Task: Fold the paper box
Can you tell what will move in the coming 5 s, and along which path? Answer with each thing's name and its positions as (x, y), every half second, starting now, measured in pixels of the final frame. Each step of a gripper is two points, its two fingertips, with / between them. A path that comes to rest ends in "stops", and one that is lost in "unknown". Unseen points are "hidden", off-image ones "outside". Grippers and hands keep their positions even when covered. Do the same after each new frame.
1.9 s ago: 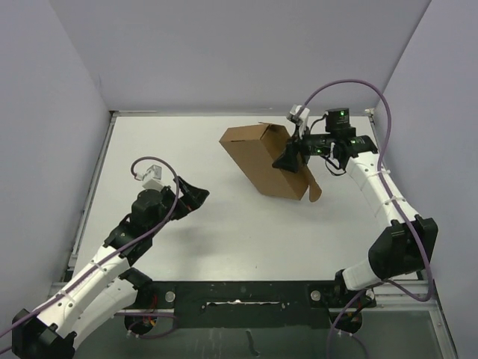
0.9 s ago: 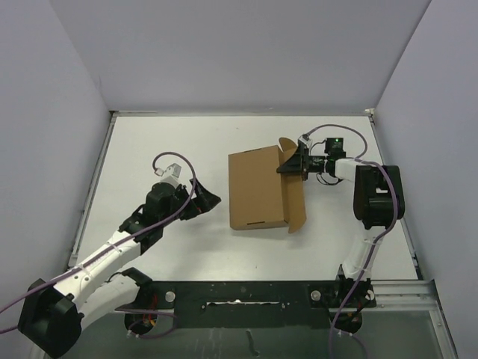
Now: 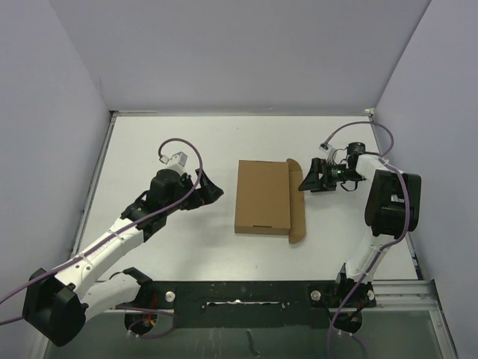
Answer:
brown cardboard box: (269, 197) (269, 197) (264, 198) (260, 199) stops
robot's left gripper: (201, 197)/(222, 191) (214, 193)/(233, 188) (216, 198)/(236, 194) (209, 195)/(229, 195) (209, 202)/(229, 203) (212, 207)/(232, 206) (215, 204)/(235, 203) (216, 205)/(234, 204) stops
robot's right gripper: (299, 189)/(310, 190) (299, 192)/(300, 192) (277, 204)/(278, 203) (285, 199)/(287, 189) (289, 241)/(284, 212) (286, 249)/(279, 235) (281, 245)/(277, 238) (280, 242)/(278, 238) (281, 241)/(279, 236) (281, 239)/(280, 235) (282, 235)/(281, 233)

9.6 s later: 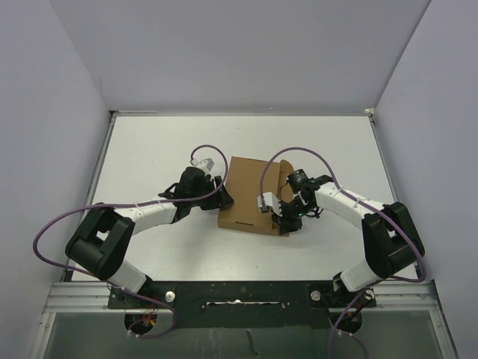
robot's left gripper: (222, 203)/(233, 201) (218, 207)/(235, 204) (212, 199)/(231, 196) (205, 212)/(223, 209) (209, 214)/(226, 211) (211, 218)/(225, 215) (212, 216)/(225, 214) (212, 217)/(225, 214) (213, 215)/(225, 213) (217, 215)/(227, 213) (219, 215)/(229, 213)

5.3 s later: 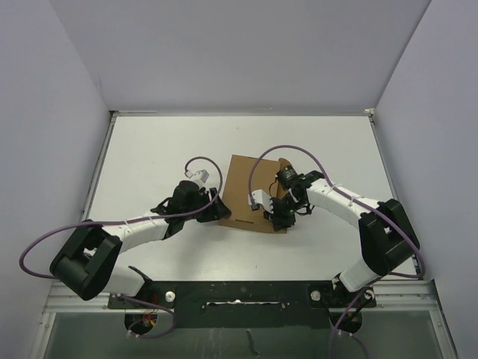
robot's left gripper: (219, 214)/(230, 212) (210, 212)/(227, 208) (213, 220)/(224, 218) (217, 235)/(225, 233) (220, 224)/(228, 222) (207, 205)/(216, 202) (215, 180)/(224, 179) (194, 170)/(207, 168) (215, 202)/(226, 202) (231, 213)/(243, 211) (235, 208)/(246, 204)
robot's right gripper: (274, 229)/(274, 228) (280, 221)/(280, 212) (291, 191)/(292, 189) (280, 156)/(280, 155) (276, 160)/(276, 159) (292, 188)/(293, 187) (291, 219)/(291, 218) (287, 220)/(287, 218) (303, 188)/(304, 186) (300, 190)/(301, 189) (296, 206)/(297, 205)

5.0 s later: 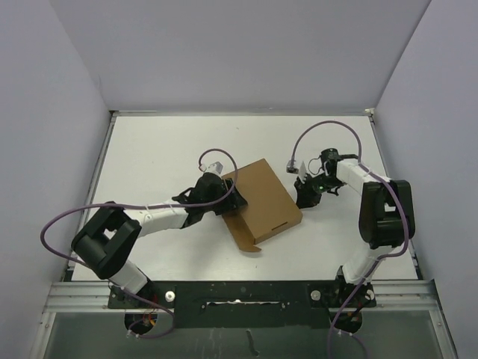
robot's left gripper: (235, 206)/(246, 202) (224, 198)/(236, 197) (235, 224)/(242, 234) (247, 248)/(251, 265) (243, 239)/(247, 252) (244, 246)/(247, 257) (246, 244)/(249, 253) (248, 246)/(250, 250) (248, 244)/(249, 247) stops
robot's right gripper: (296, 208)/(296, 207) (306, 202)/(307, 199) (284, 211)/(284, 200) (280, 238)/(275, 221) (278, 234)/(273, 217) (280, 231)/(275, 214) (282, 225)/(280, 209) (281, 221)/(282, 206) (284, 210)/(289, 196) (287, 206)/(295, 198) (286, 208)/(293, 204)

